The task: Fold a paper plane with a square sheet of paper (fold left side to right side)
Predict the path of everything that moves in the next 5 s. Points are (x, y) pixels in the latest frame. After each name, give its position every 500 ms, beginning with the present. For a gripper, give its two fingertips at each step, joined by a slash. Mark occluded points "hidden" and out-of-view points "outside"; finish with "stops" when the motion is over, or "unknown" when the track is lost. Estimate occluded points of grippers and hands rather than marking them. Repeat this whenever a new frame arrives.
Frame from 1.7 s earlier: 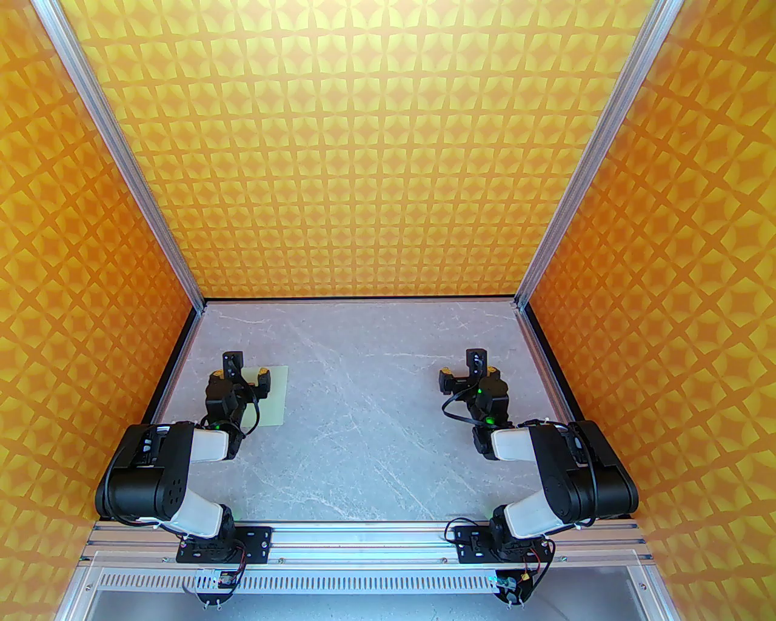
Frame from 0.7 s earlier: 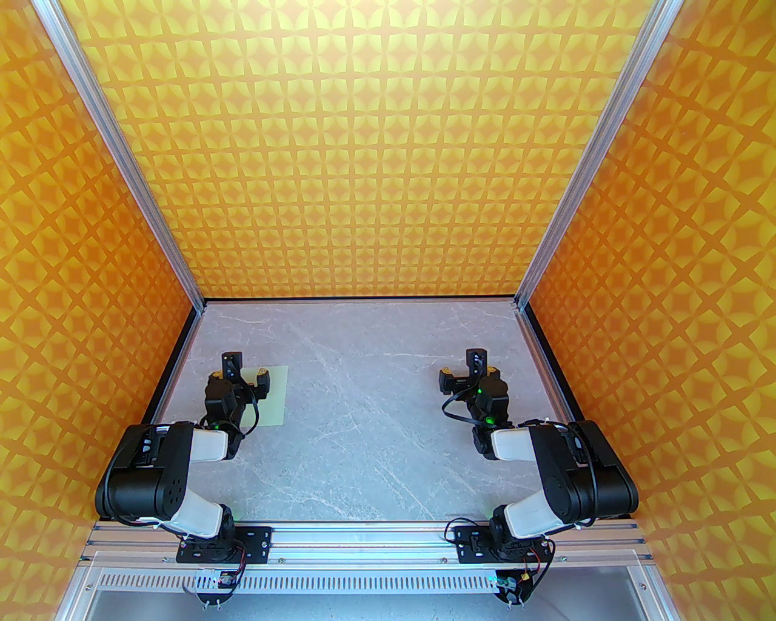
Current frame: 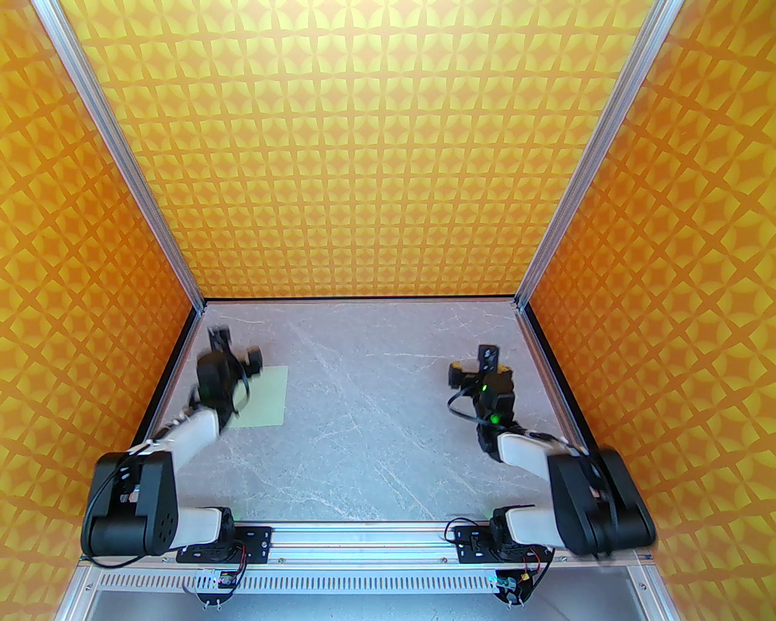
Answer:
light green paper sheet: (255, 397) (280, 399) (305, 401) (330, 404) (349, 411) (350, 411) (352, 410) (354, 409) (353, 405) stops
left gripper: (216, 366)/(256, 361) (257, 374)/(288, 371) (297, 382)/(321, 380) (333, 389)/(350, 387) (339, 392)/(356, 390) (319, 400)/(335, 399) (327, 403)/(340, 403) (334, 406)/(346, 408) (336, 398)/(347, 400) (338, 389)/(349, 390) (336, 387)/(345, 392)
right gripper: (455, 365)/(503, 368) (444, 365)/(487, 371) (433, 365)/(471, 374) (420, 369)/(451, 380) (397, 393)/(415, 403) (380, 419)/(383, 421) (377, 415)/(380, 418) (375, 411)/(377, 414) stops

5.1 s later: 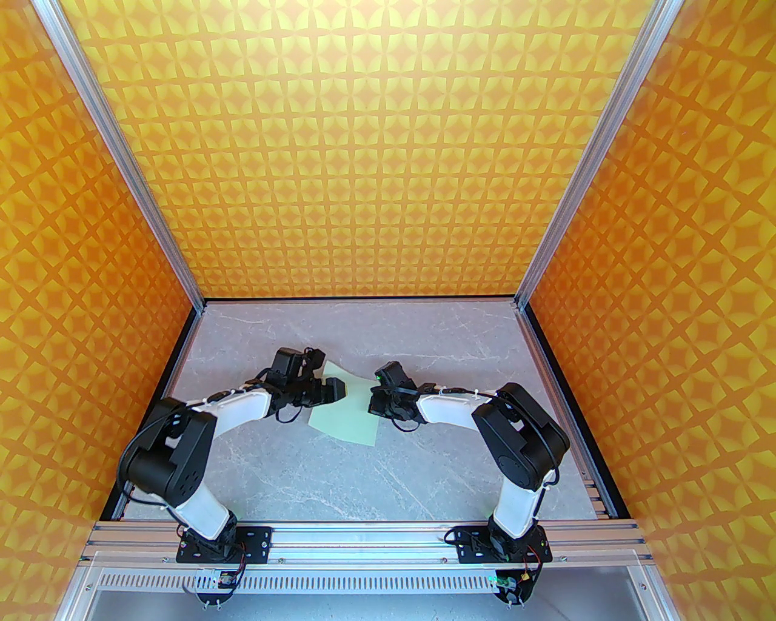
light green paper sheet: (346, 405) (354, 406) (360, 408) stops
left gripper: (336, 387)/(344, 393) (351, 390)/(355, 394) (363, 392)/(364, 396) (365, 394)/(366, 397) (367, 396)/(369, 398) (367, 396)/(368, 399) (358, 392)/(359, 397) (357, 399)/(358, 403) (358, 406)/(359, 409) stops

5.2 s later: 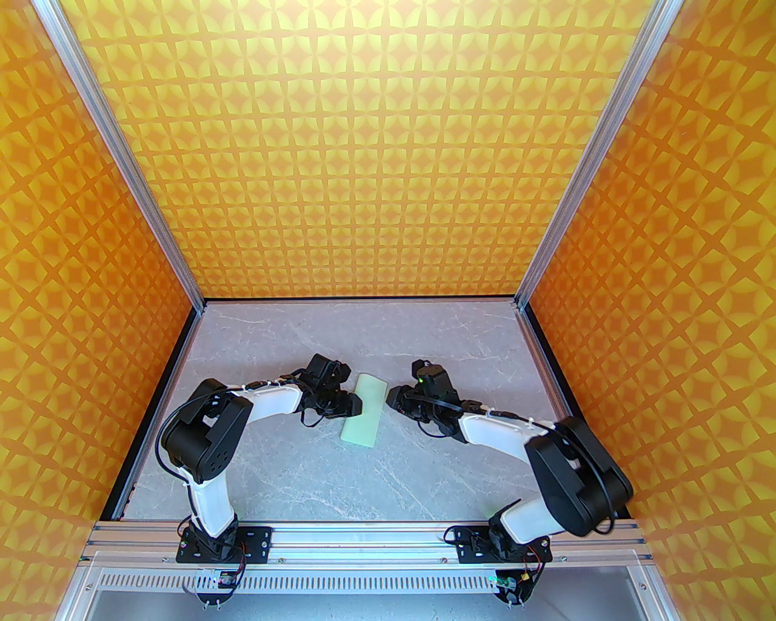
left gripper: (359, 409)/(360, 411) (360, 409)/(361, 411) (360, 409)/(361, 411) (360, 409)/(361, 411) (360, 409)/(361, 411) (359, 408)/(360, 410) (359, 403)/(360, 406) (357, 403)/(358, 405) (353, 407)/(354, 409) (352, 409)/(353, 411) (358, 393)/(359, 395)
right gripper: (387, 400)/(392, 408) (393, 402)/(398, 410) (391, 409)/(394, 415) (378, 411)/(380, 415) stops

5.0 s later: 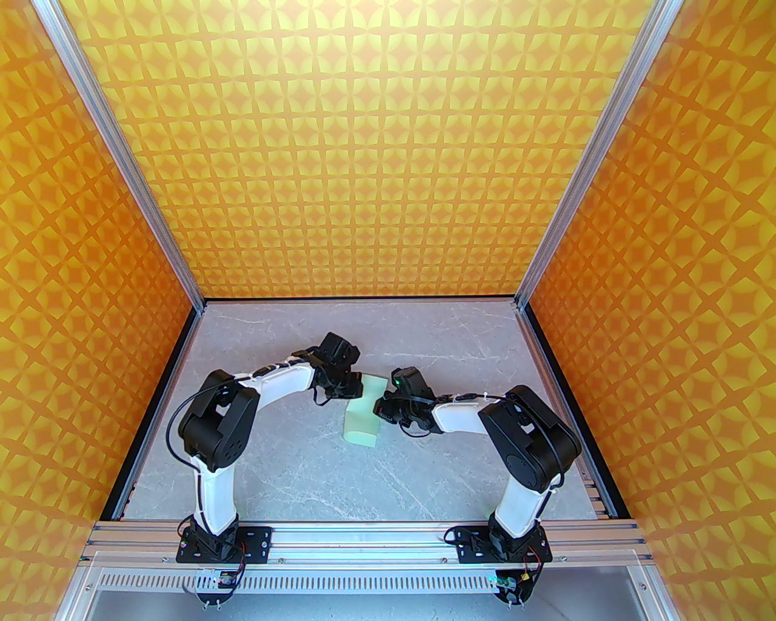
left gripper: (358, 393)/(359, 395) (354, 393)/(355, 395) (358, 382)/(359, 384) (353, 384)/(354, 387) (349, 388)/(350, 391) (348, 425)/(349, 427) (344, 435)/(346, 438) (348, 422)/(349, 425) stops

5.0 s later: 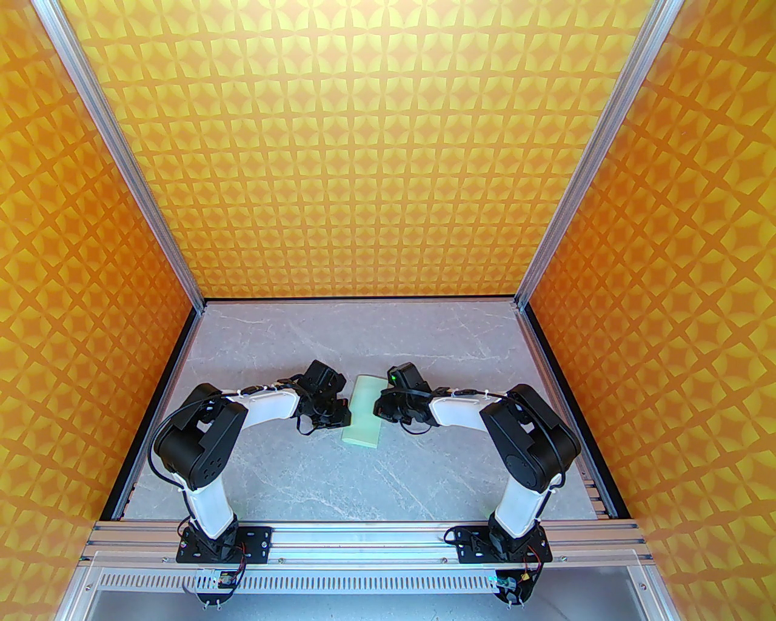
right gripper: (375, 412)/(376, 415) (356, 401)/(358, 404) (350, 405)/(352, 408) (352, 405)/(353, 408) (352, 401)/(353, 404) (353, 395)/(354, 398) (353, 388)/(355, 391) (354, 380)/(355, 383) (357, 372)/(358, 375) (360, 375)/(362, 377) (358, 396)/(360, 398)

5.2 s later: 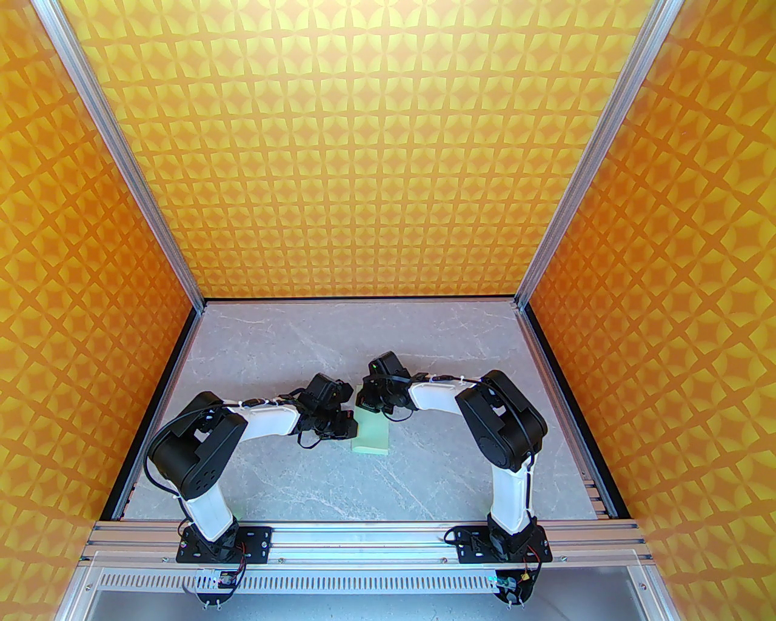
left gripper: (354, 432)/(355, 434) (353, 441)/(354, 444) (350, 454)/(351, 456) (348, 436)/(349, 438) (353, 434)/(355, 436) (360, 438)/(361, 440) (364, 406)/(365, 409) (364, 402)/(365, 405) (361, 408)/(363, 410) stops
right gripper: (358, 404)/(359, 406) (356, 404)/(358, 406) (356, 402)/(357, 405) (359, 391)/(360, 393) (374, 396)/(376, 399) (392, 405)/(394, 409) (390, 425)/(395, 431) (384, 434)/(391, 442) (381, 438)/(389, 448) stops

